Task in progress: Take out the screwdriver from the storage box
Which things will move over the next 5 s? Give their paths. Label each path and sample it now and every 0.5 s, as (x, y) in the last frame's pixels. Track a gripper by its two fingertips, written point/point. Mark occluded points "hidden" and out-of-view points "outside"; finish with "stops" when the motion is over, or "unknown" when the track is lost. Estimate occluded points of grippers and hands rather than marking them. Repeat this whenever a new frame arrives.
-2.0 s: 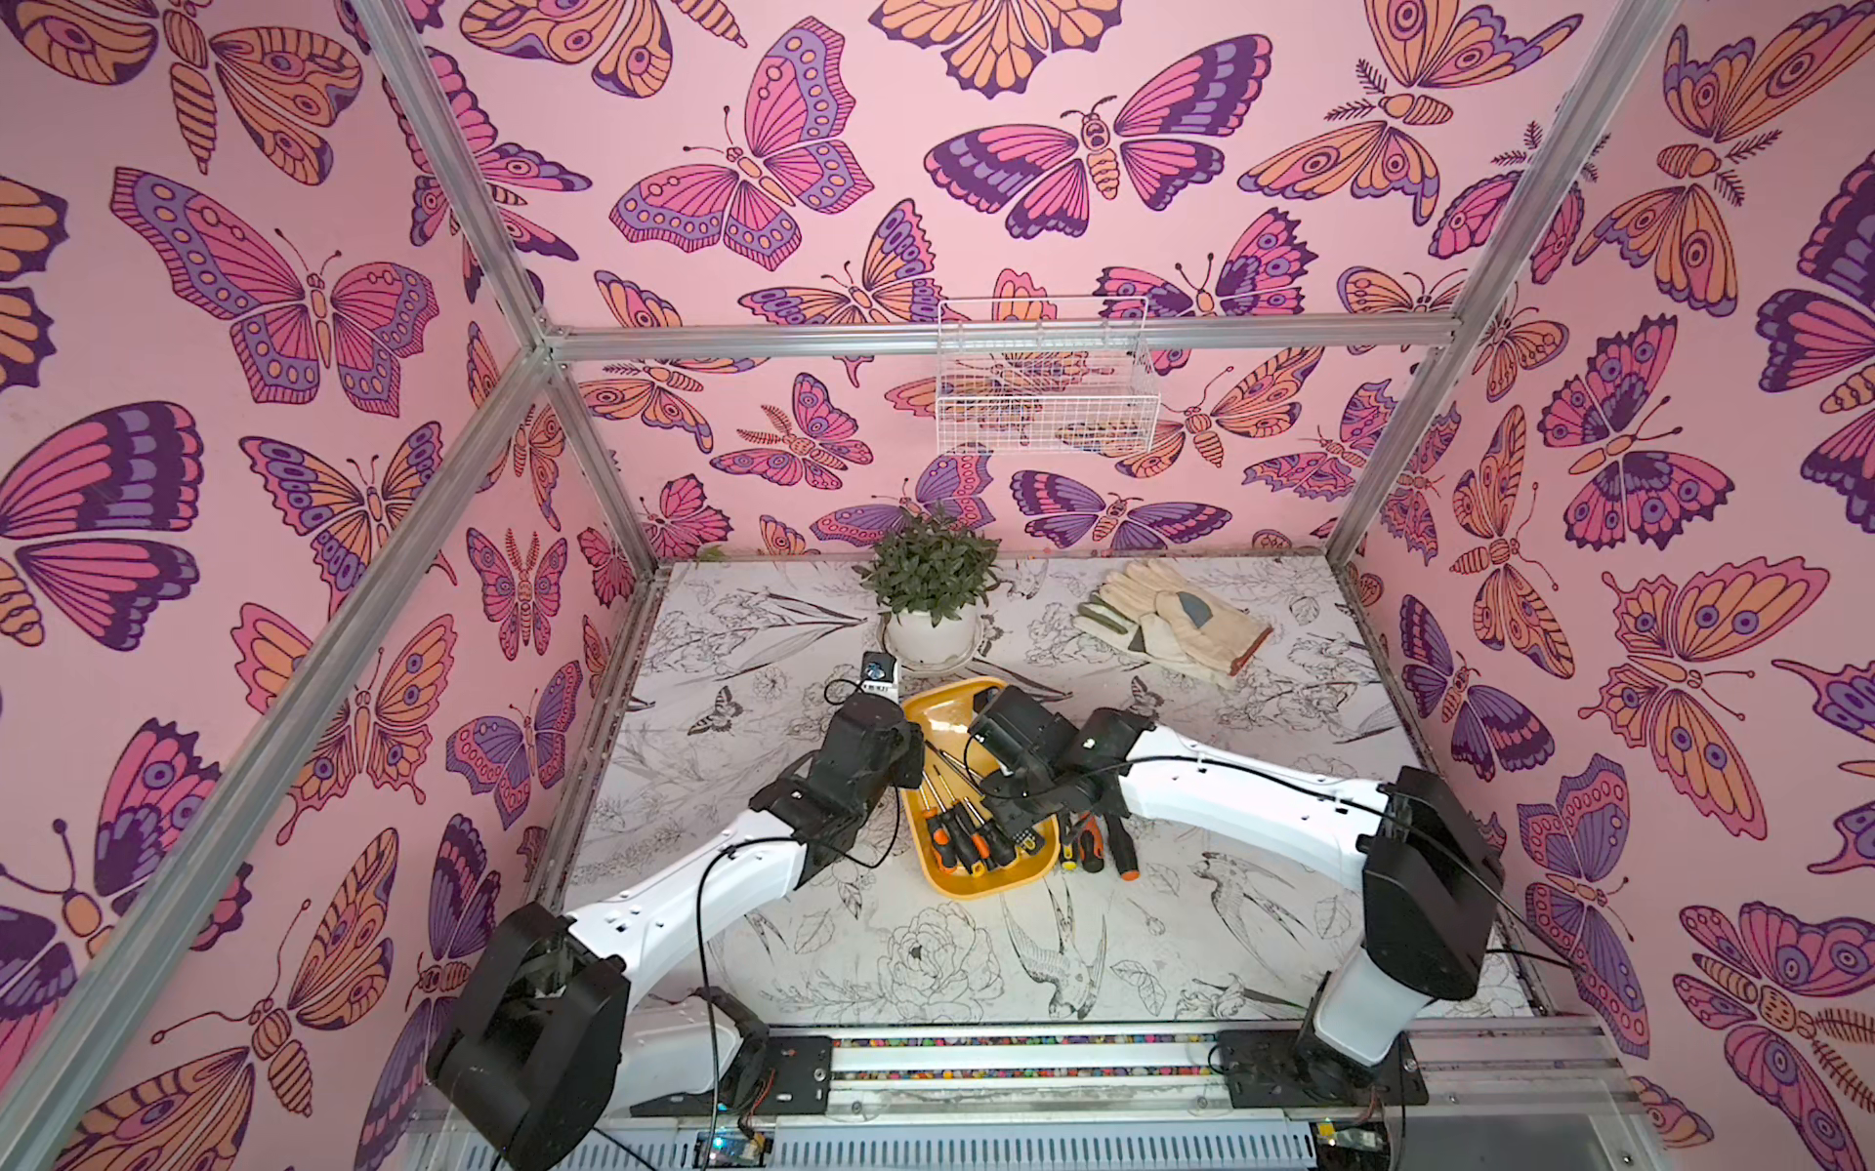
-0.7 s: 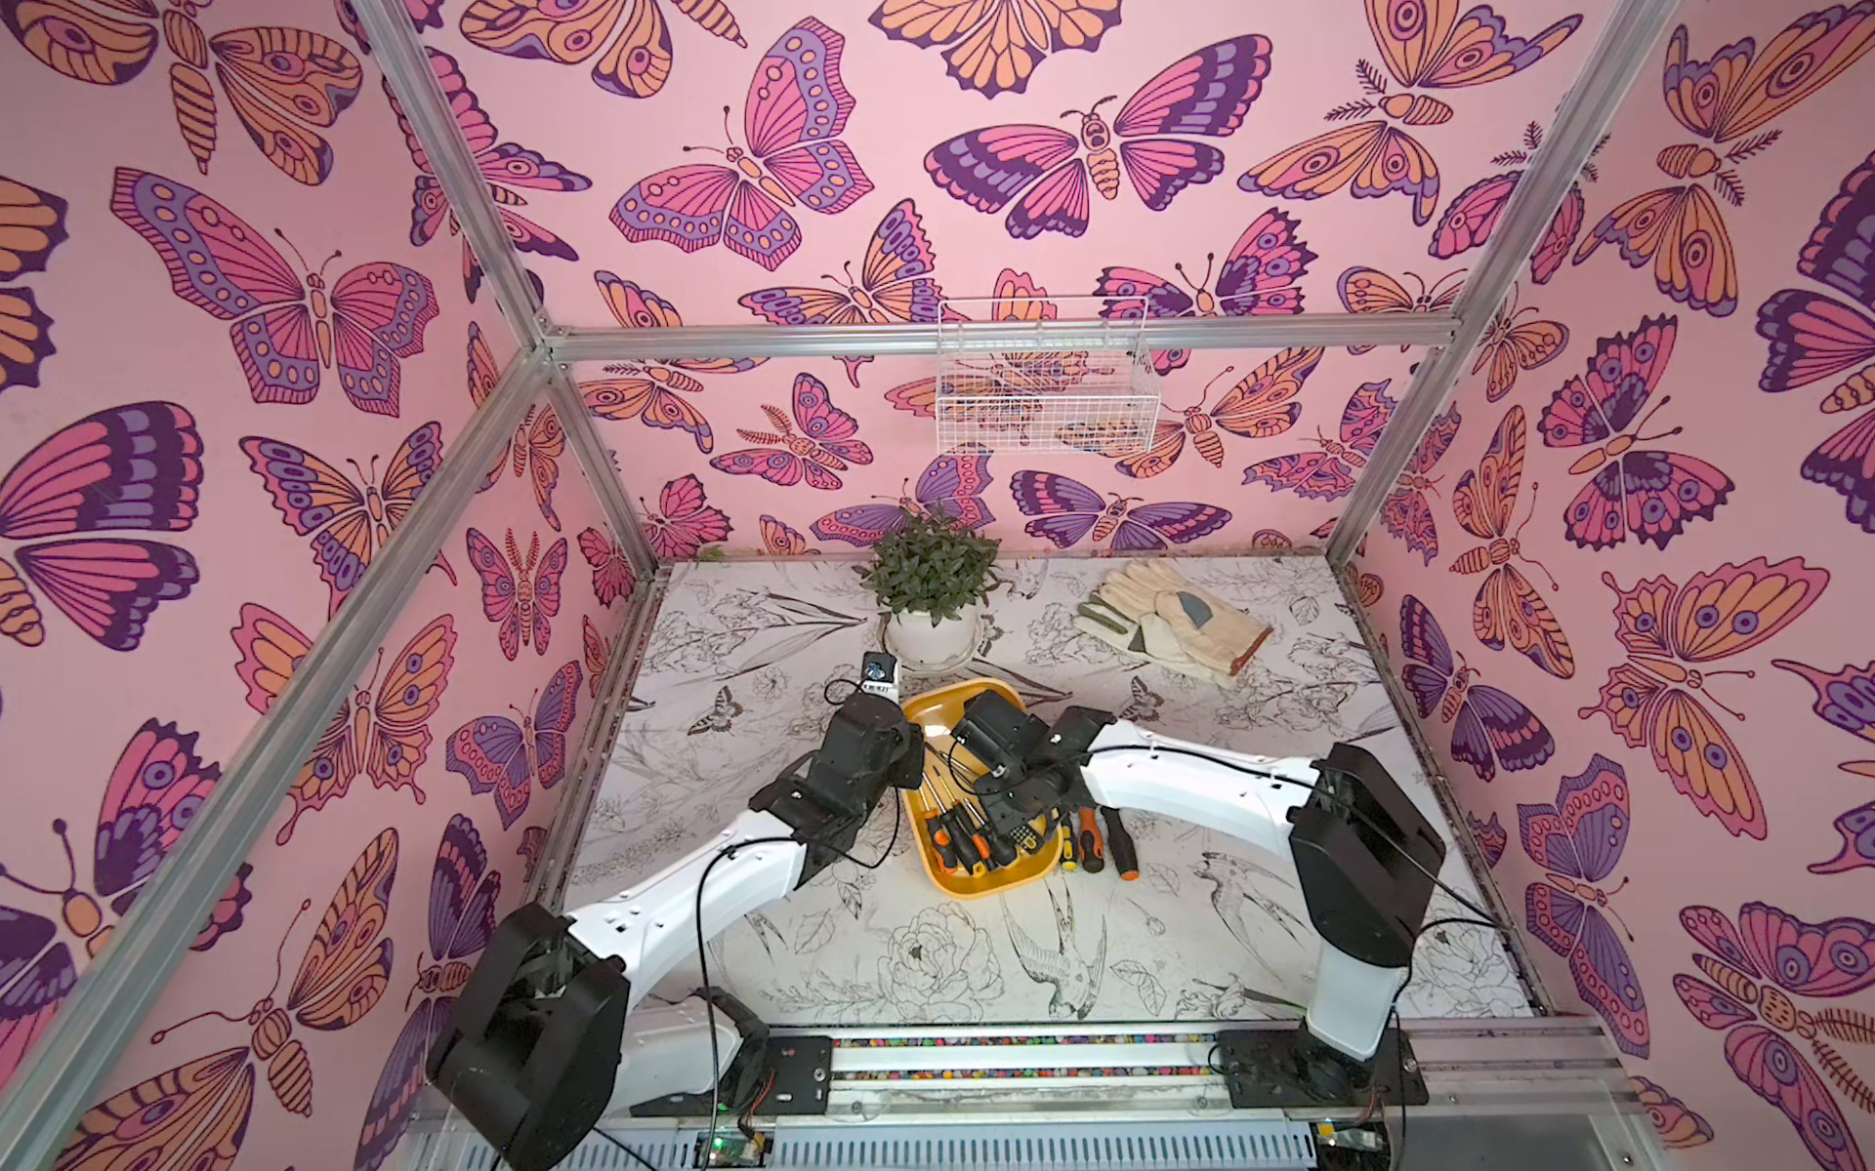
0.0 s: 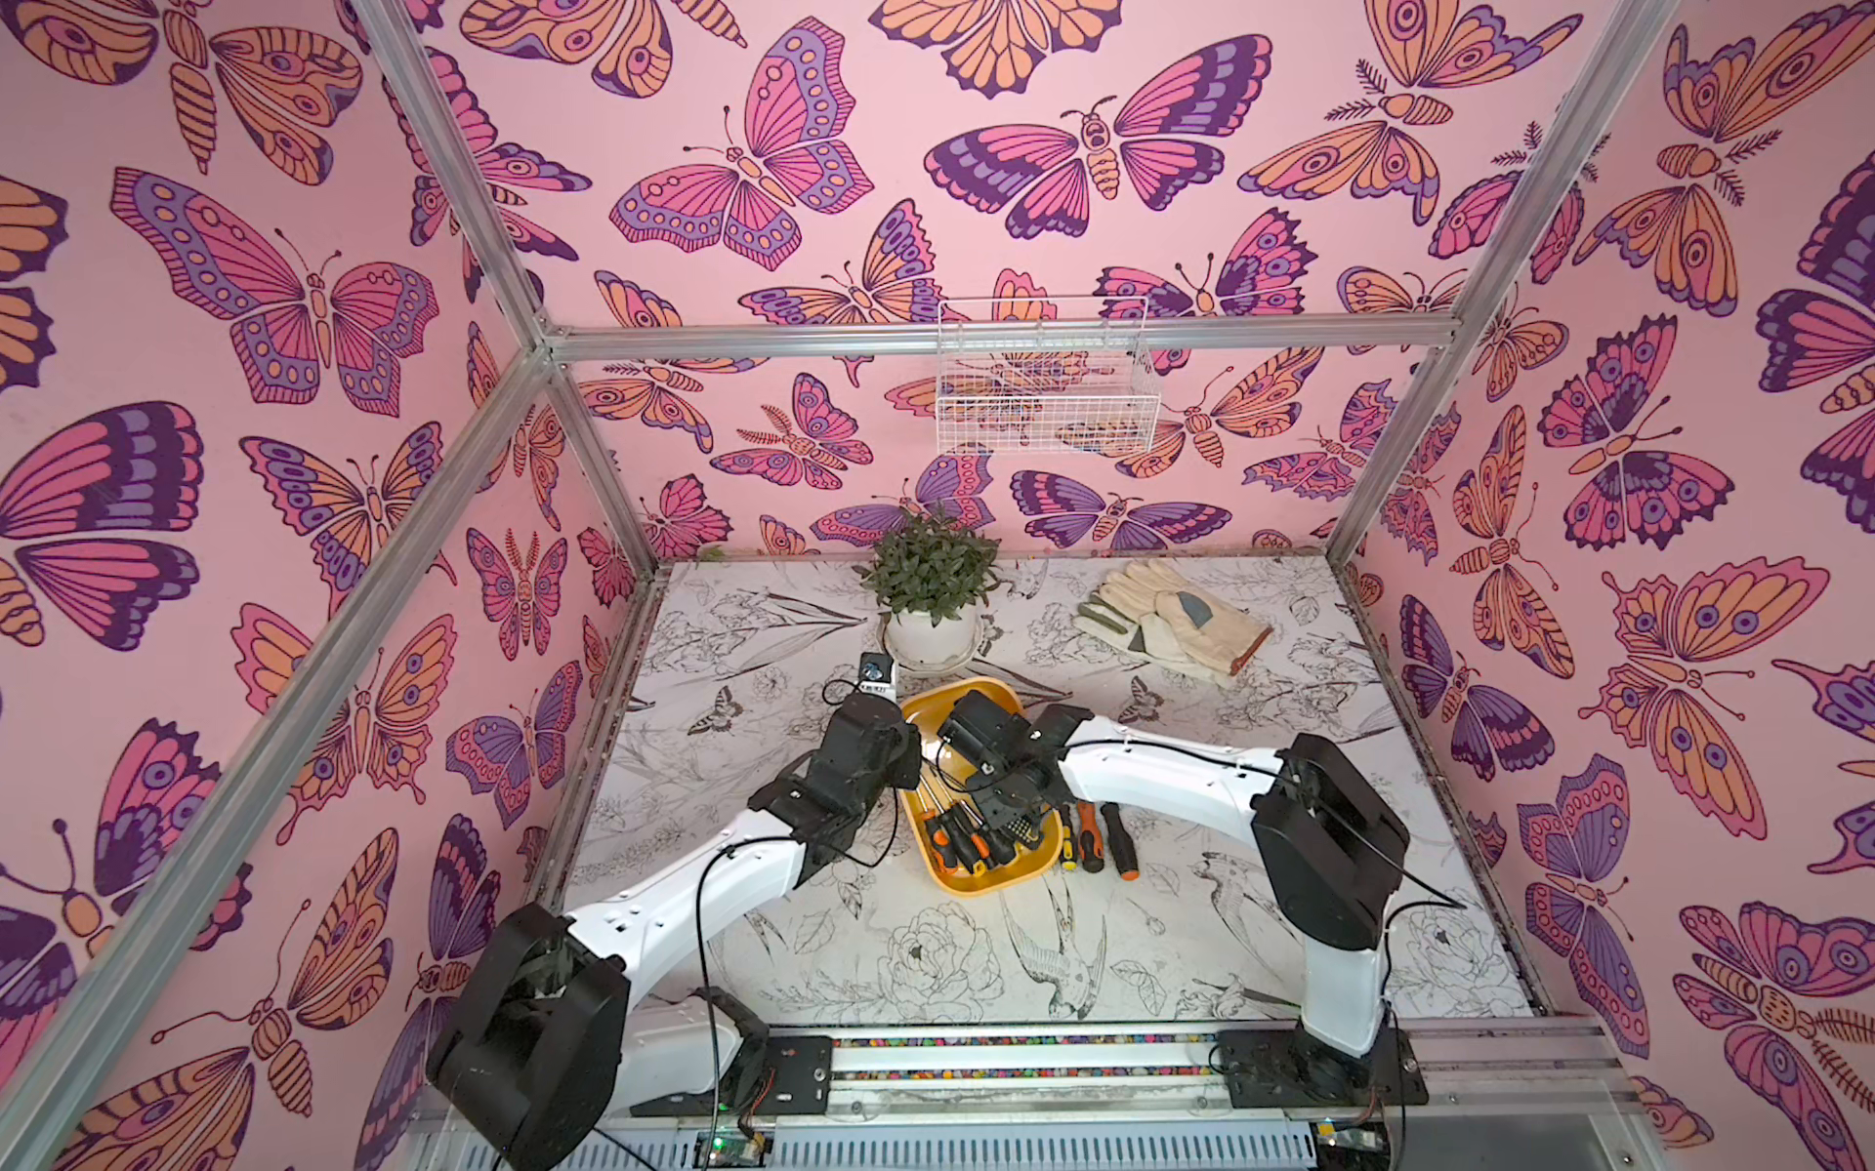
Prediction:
black-handled screwdriver: (1002, 814) (1005, 814) (1005, 808) (1011, 802) (1017, 796) (1072, 787) (1140, 790) (1157, 802) (1143, 811) stops
robot's right gripper: (996, 797)/(1014, 786) (999, 796)/(1011, 789) (998, 800)/(1008, 795) (998, 802)/(1008, 797) (1003, 784)/(1013, 779) (1053, 774)/(1064, 771) (1130, 787)/(1142, 785) (1151, 810)/(1162, 808) (1137, 823)/(1148, 821) stops

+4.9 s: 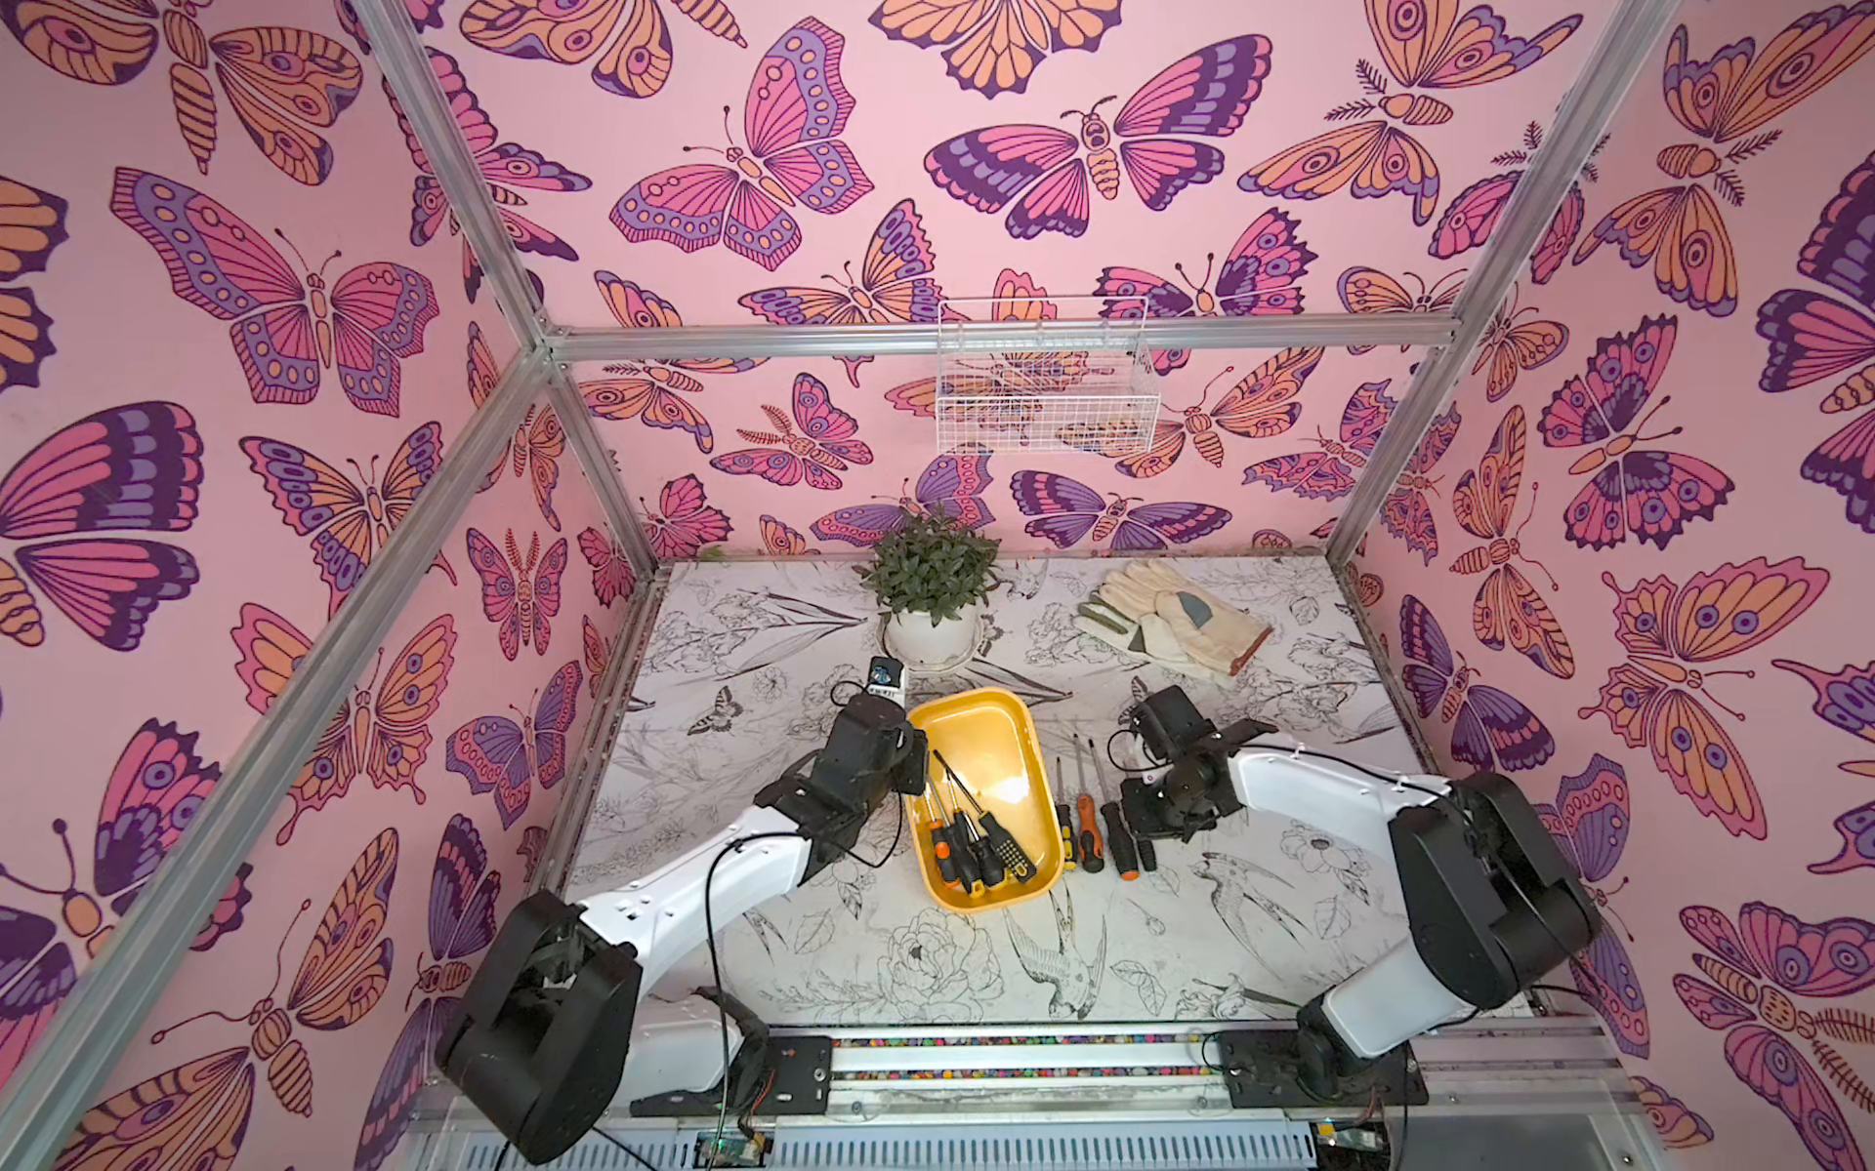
robot's right gripper: (1132, 828)/(1143, 827) (1131, 828)/(1142, 828) (1128, 826)/(1145, 825) (1131, 827)/(1152, 827) (1140, 804)/(1163, 805) (1058, 801)/(1083, 794) (990, 822)/(1014, 810) (988, 828)/(1013, 816) stops

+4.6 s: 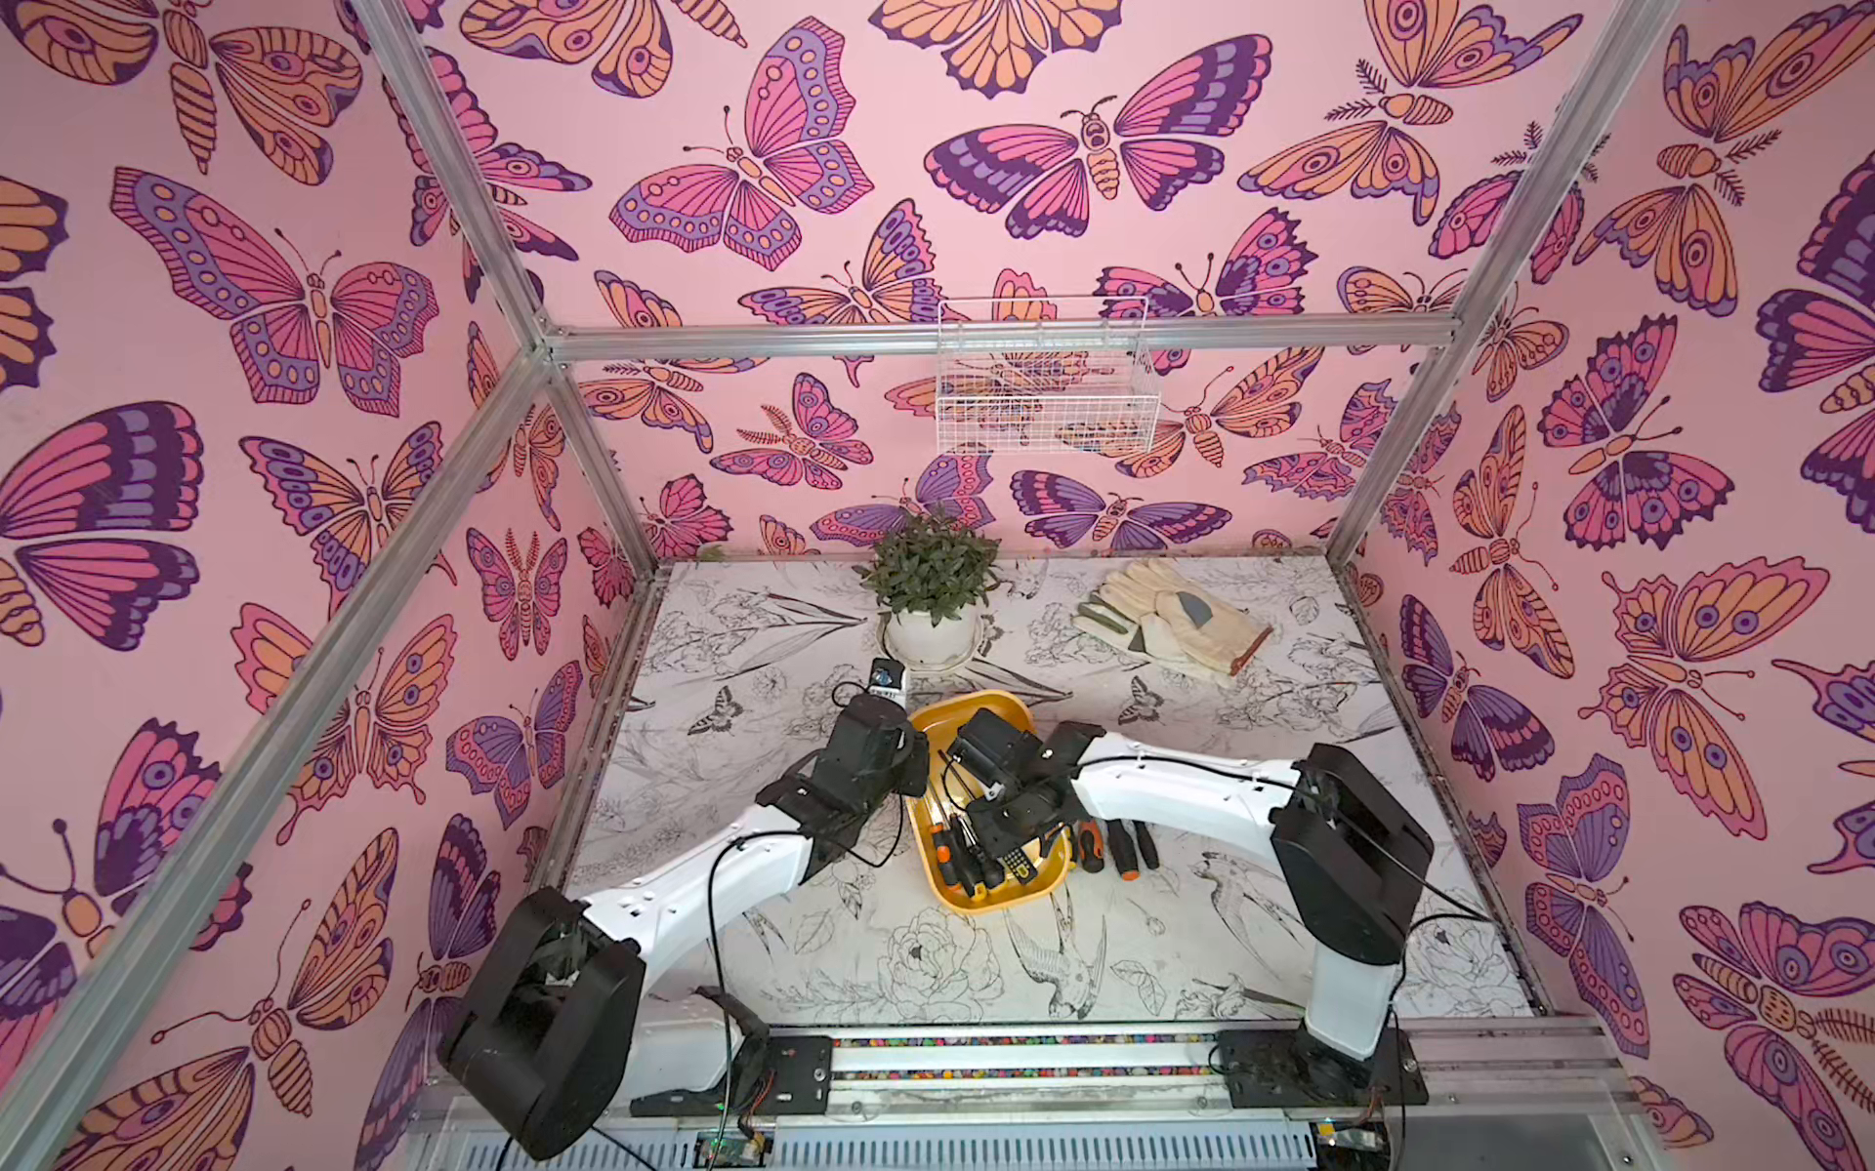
long black and yellow screwdriver: (990, 823) (991, 823) (992, 823) (994, 822) (996, 817) (1002, 811) (1010, 793) (1046, 779) (1107, 771) (1148, 789) (1172, 797)
robot's right gripper: (985, 837)/(1008, 825) (988, 833)/(1004, 825) (986, 831)/(999, 825) (988, 830)/(1001, 824) (989, 824)/(1001, 818) (996, 820)/(1009, 815) (999, 796)/(1011, 791) (1035, 777)/(1048, 773) (1095, 788)/(1110, 785) (1137, 792)/(1152, 790) (1161, 801)/(1177, 799)

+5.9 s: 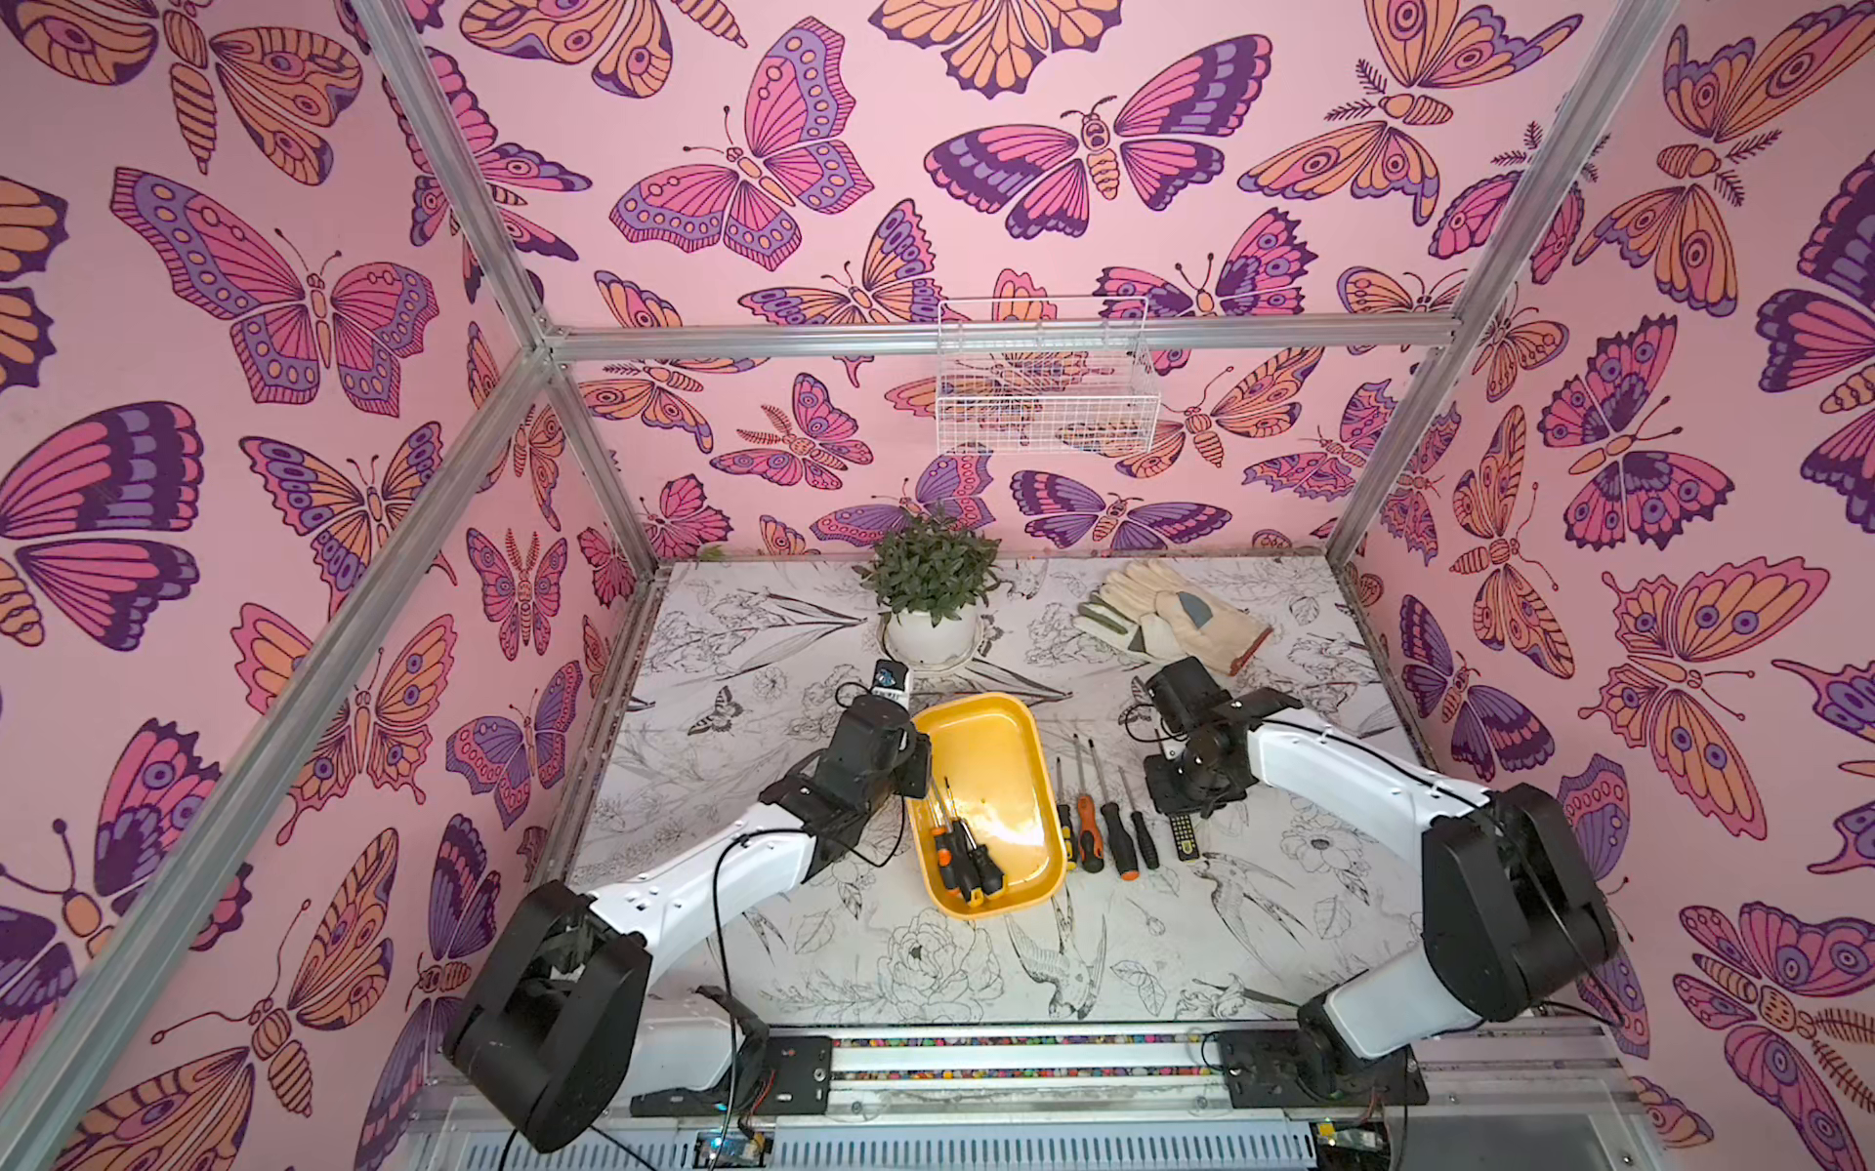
robot's right gripper: (1164, 802)/(1179, 800) (1156, 808)/(1170, 807) (1154, 809)/(1168, 808) (1150, 811)/(1163, 810) (1149, 811)/(1163, 810) (1143, 807)/(1164, 807) (1139, 793)/(1169, 792) (1120, 781)/(1163, 779) (1044, 800)/(1089, 786) (980, 841)/(1020, 826) (970, 849)/(1007, 834)

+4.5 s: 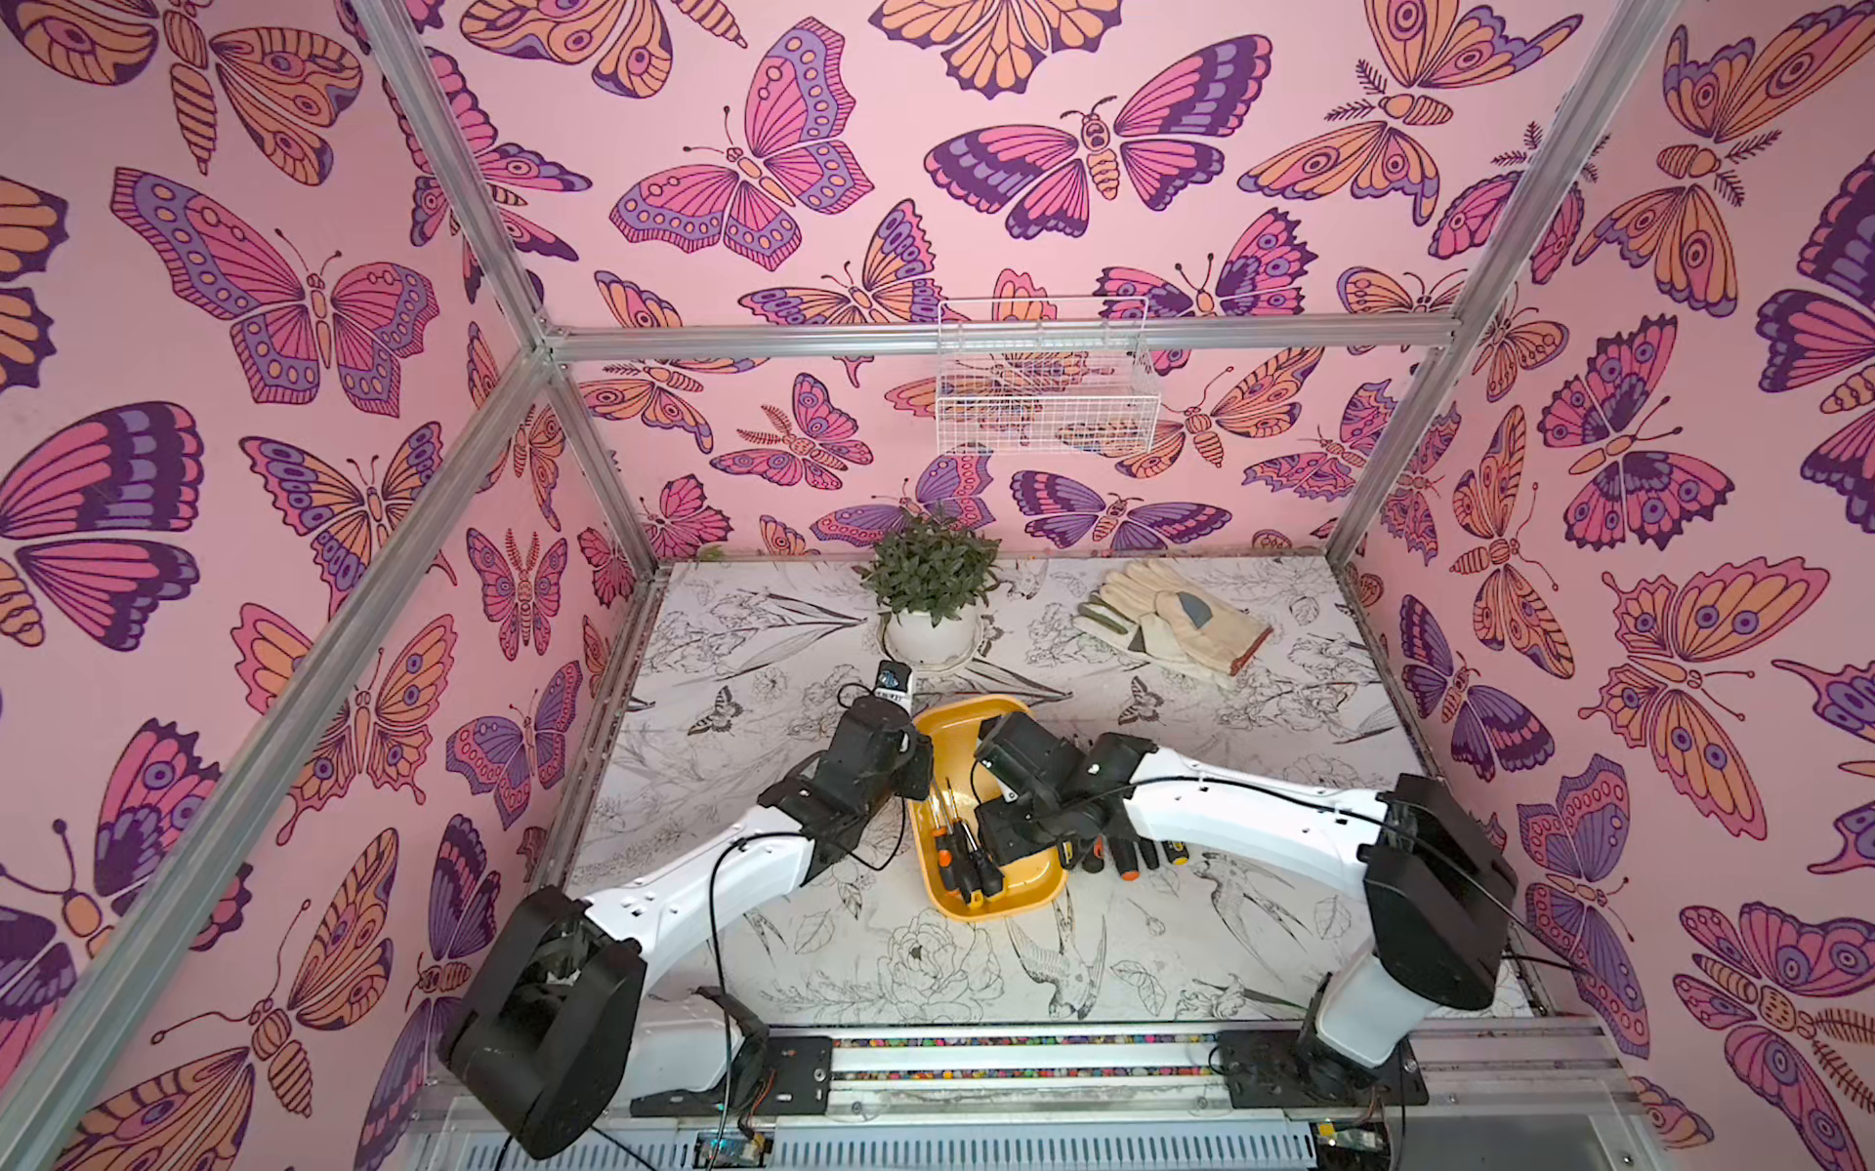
stubby black and yellow screwdriver: (984, 867) (984, 867) (984, 867) (988, 866) (1001, 861) (1010, 850) (1015, 839) (1036, 830) (1081, 819) (1139, 814) (1171, 815)
robot's right gripper: (980, 841)/(1020, 826) (970, 849)/(1007, 834) (965, 858)/(1001, 844) (972, 864)/(1003, 849) (986, 865)/(1004, 856) (996, 853)/(1014, 844) (991, 836)/(1009, 828) (1007, 815)/(1025, 808) (1050, 806)/(1069, 800) (1123, 806)/(1143, 802) (1166, 808)/(1187, 803)

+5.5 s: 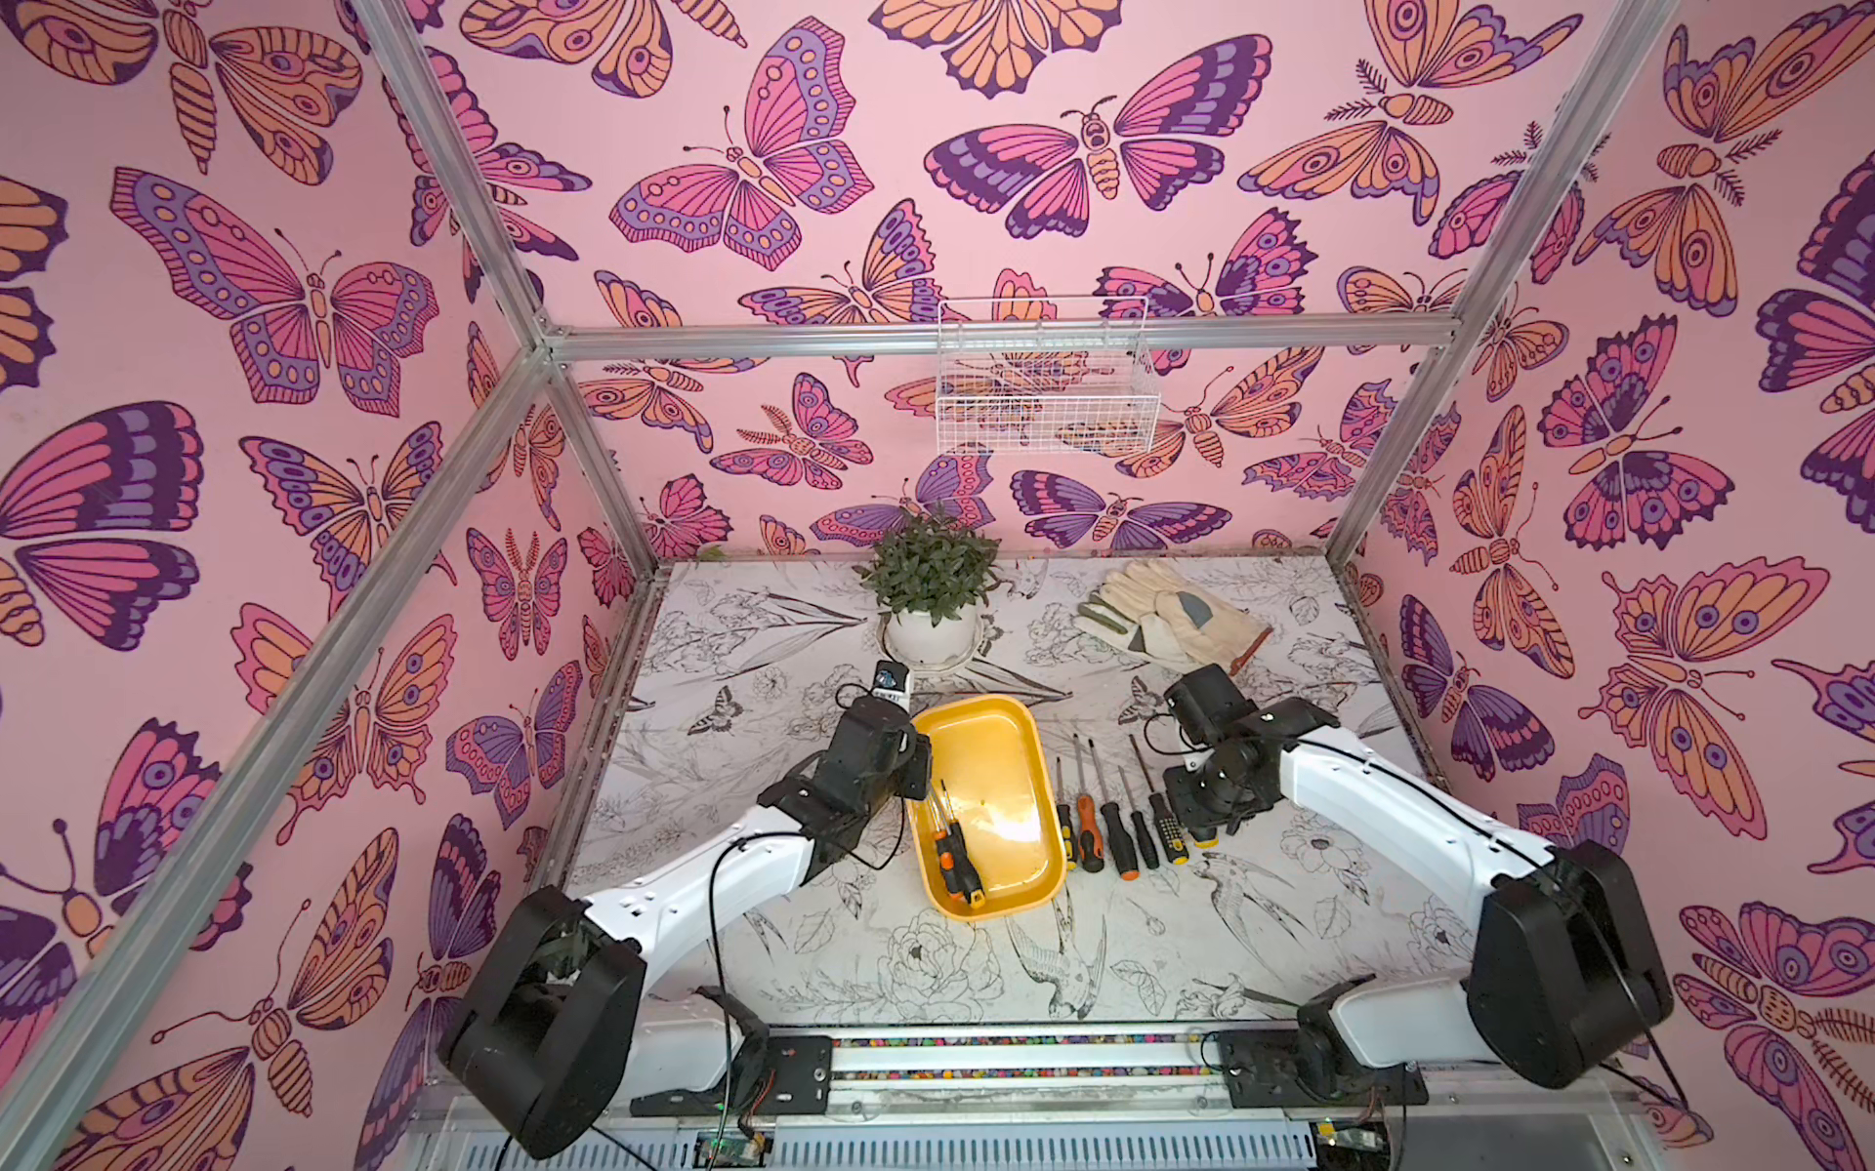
robot's right gripper: (1183, 814)/(1204, 810) (1187, 818)/(1207, 814) (1186, 821)/(1206, 818) (1183, 823)/(1203, 821) (1183, 823)/(1203, 821) (1180, 819)/(1206, 817) (1182, 800)/(1211, 799) (1154, 780)/(1190, 780) (1069, 812)/(1104, 805) (990, 831)/(1023, 821) (965, 843)/(995, 835)

